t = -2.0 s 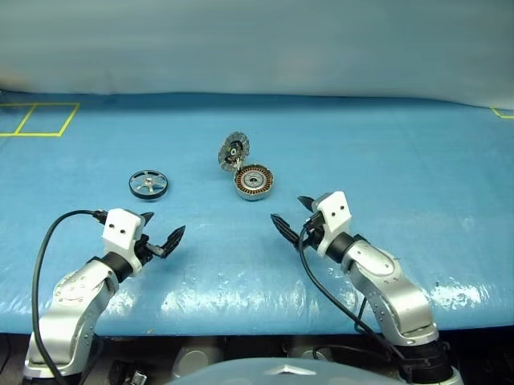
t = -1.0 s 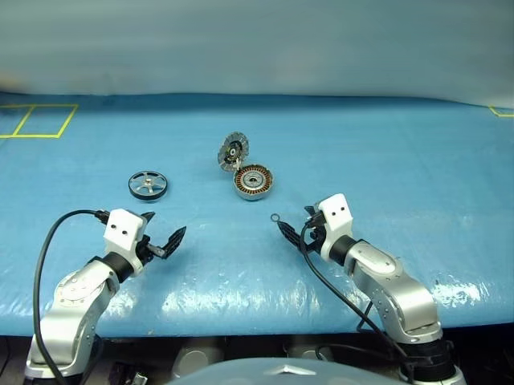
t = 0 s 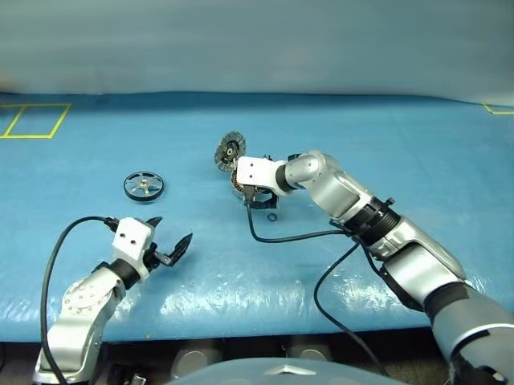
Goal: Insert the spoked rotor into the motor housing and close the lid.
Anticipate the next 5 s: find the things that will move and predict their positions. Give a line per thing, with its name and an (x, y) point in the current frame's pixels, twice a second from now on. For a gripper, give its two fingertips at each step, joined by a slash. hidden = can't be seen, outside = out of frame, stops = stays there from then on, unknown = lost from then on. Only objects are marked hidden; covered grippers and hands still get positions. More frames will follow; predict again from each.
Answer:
round metal motor housing: (251, 181) (249, 181) (248, 181) (239, 217) (224, 237) stops
round metal motor lid: (230, 152) (230, 151) (230, 151) (221, 183) (206, 206) stops
small dark ring washer: (272, 217) (271, 216) (269, 216) hidden (264, 217) hidden (267, 217) (267, 217) (267, 218) (260, 220) (240, 224)
left gripper: (162, 217)/(192, 233) (167, 222)/(196, 239) (169, 220)/(199, 237) (169, 221)/(199, 237) (169, 220)/(199, 237) (172, 221)/(201, 237) (177, 226)/(205, 245) (178, 229)/(206, 248) (177, 225)/(205, 245) (179, 225)/(207, 246) (183, 225)/(210, 249)
right gripper: (254, 170)/(245, 204) (252, 174)/(245, 204) (250, 179)/(243, 198) (241, 215)/(236, 239) (226, 238)/(217, 264) (223, 220)/(201, 246) (271, 192)/(250, 213) (270, 200)/(248, 217) (270, 210)/(255, 223) (261, 215)/(253, 222) (240, 214)/(234, 224)

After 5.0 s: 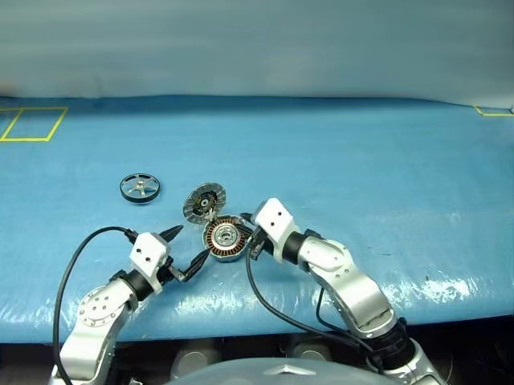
small dark ring washer: (240, 224) (225, 233) stops
left gripper: (183, 225)/(210, 249) (185, 236)/(210, 257) (185, 237)/(210, 258) (184, 238)/(210, 259) (184, 238)/(210, 259) (184, 239)/(210, 260) (184, 240)/(210, 261) (184, 240)/(210, 261) (183, 242)/(210, 262) (153, 226)/(180, 246) (102, 197)/(133, 217)
right gripper: (240, 214)/(234, 224) (226, 227)/(219, 234) (222, 228)/(215, 236) (231, 225)/(210, 242) (222, 227)/(220, 232) (222, 230)/(220, 235) (222, 234)/(221, 238) (222, 233)/(220, 237) (222, 233)/(220, 237) (227, 230)/(226, 234) (237, 225)/(235, 229)

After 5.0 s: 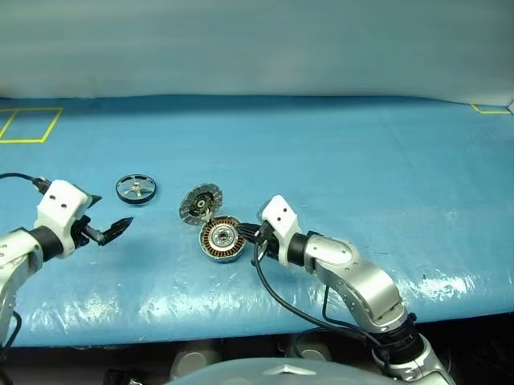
spoked rotor with black rim: (137, 188) (134, 189) (132, 189) (130, 190) (128, 190) (128, 190) (128, 192) (128, 195) (136, 223) (151, 269) (215, 260)
left gripper: (102, 197)/(133, 217) (112, 183)/(135, 204) (120, 164)/(137, 189) (122, 167)/(132, 190) (124, 170)/(126, 191) (125, 175)/(124, 193) (130, 182)/(127, 195) (130, 188)/(128, 198) (138, 215)/(134, 227) (152, 258)/(146, 275) (213, 250)/(211, 268)
right gripper: (237, 225)/(235, 229) (240, 224)/(238, 227) (243, 223)/(241, 226) (242, 223)/(241, 226) (242, 223)/(240, 226) (242, 223)/(241, 226) (243, 222)/(242, 225) (243, 221)/(242, 224) (244, 222)/(242, 225) (244, 224)/(243, 227) (252, 246)/(251, 249)

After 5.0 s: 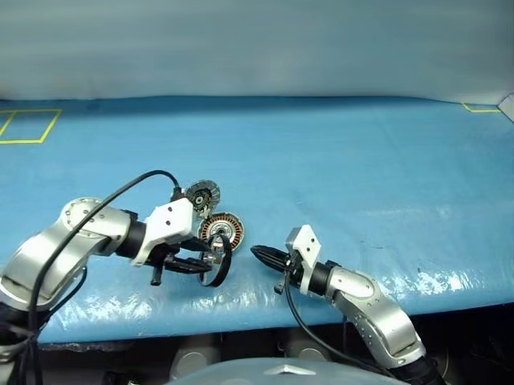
spoked rotor with black rim: (215, 260) (224, 222) (218, 229) (218, 230) (218, 230) (218, 231) (215, 229) (213, 231) (215, 232) (219, 234) (219, 235)
left gripper: (213, 250)/(211, 268) (226, 216)/(223, 229) (219, 224)/(216, 236) (219, 225)/(216, 236) (219, 226)/(216, 237) (219, 227)/(216, 238) (215, 224)/(212, 235) (213, 227)/(210, 238) (214, 226)/(214, 240) (216, 209)/(225, 227) (217, 163)/(218, 167)
right gripper: (252, 246)/(251, 249) (255, 249)/(253, 253) (255, 248)/(253, 250) (255, 247)/(253, 249) (255, 245)/(254, 248) (255, 245)/(253, 248) (255, 245)/(253, 248) (255, 245)/(253, 248) (256, 244)/(254, 248) (257, 242)/(255, 245) (258, 235)/(257, 238)

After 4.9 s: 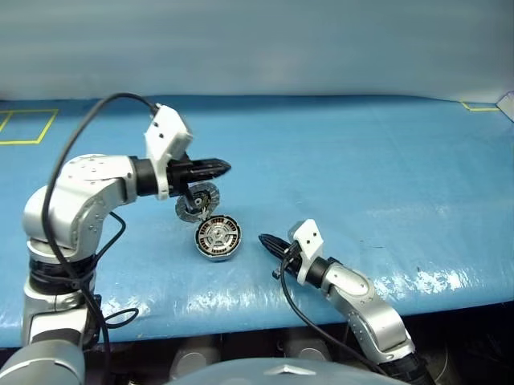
round metal motor lid: (198, 202) (202, 201) (205, 207) (208, 213) (217, 231) (221, 235) stops
left gripper: (230, 164)/(230, 168) (167, 159)/(169, 162) (192, 177)/(193, 180) (216, 195)/(217, 198) (229, 223)/(229, 227) (224, 225)/(225, 228) (208, 217)/(210, 220) (202, 226)/(205, 229) (200, 241)/(203, 243) (197, 255)/(200, 257) (195, 259)/(199, 260)
right gripper: (260, 234)/(259, 237) (250, 237)/(248, 240) (255, 242)/(253, 245) (261, 247)/(258, 249) (261, 244)/(258, 246) (253, 231)/(247, 237) (242, 211)/(228, 224) (234, 210)/(219, 227) (227, 214)/(213, 235) (221, 217)/(206, 242) (220, 217)/(207, 243)

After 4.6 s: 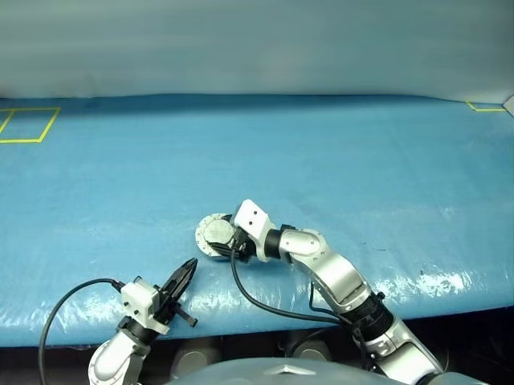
left gripper: (194, 258)/(198, 260) (196, 259)/(199, 261) (197, 260)/(200, 261) (198, 261)/(201, 263) (195, 258)/(198, 259) (183, 225)/(186, 226) (191, 217)/(193, 219) (200, 221)/(202, 224) (207, 223)/(208, 227) stops
right gripper: (221, 217)/(206, 242) (220, 217)/(207, 244) (218, 217)/(207, 245) (217, 217)/(206, 245) (217, 218)/(206, 246) (216, 219)/(206, 247) (217, 219)/(207, 247) (218, 219)/(208, 248) (230, 218)/(214, 250) (263, 219)/(244, 234) (242, 239)/(235, 241)

